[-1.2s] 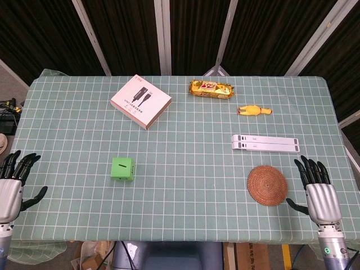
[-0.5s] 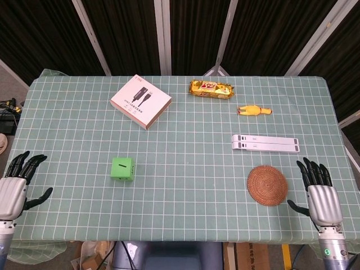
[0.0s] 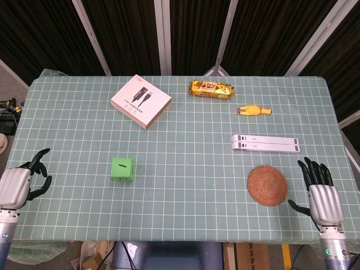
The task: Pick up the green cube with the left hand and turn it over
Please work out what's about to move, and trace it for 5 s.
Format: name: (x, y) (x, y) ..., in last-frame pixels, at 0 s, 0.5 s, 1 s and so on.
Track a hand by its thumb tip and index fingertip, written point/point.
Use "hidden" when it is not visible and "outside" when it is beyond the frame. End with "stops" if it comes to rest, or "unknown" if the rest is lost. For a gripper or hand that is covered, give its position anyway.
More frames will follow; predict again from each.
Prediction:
green cube: (123, 169) (123, 169) (123, 169) (127, 169) (134, 169) (140, 165) (144, 161) (145, 159) (143, 158) (139, 156) (137, 155)
left robot hand: (51, 177)/(49, 150) (60, 177)/(71, 161) (84, 184)/(95, 170) (104, 189)/(116, 176) (119, 191)/(131, 178) (131, 186)/(142, 173) (141, 179)/(150, 166) (147, 175)/(155, 161) (147, 171)/(155, 156) (142, 166)/(149, 152) (144, 162)/(152, 147)

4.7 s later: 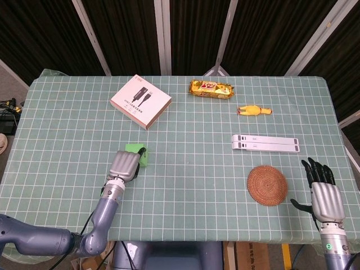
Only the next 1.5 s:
left robot hand: (138, 164)/(145, 149) (148, 161)/(157, 146) (98, 163)/(100, 132) (57, 181)/(50, 150)

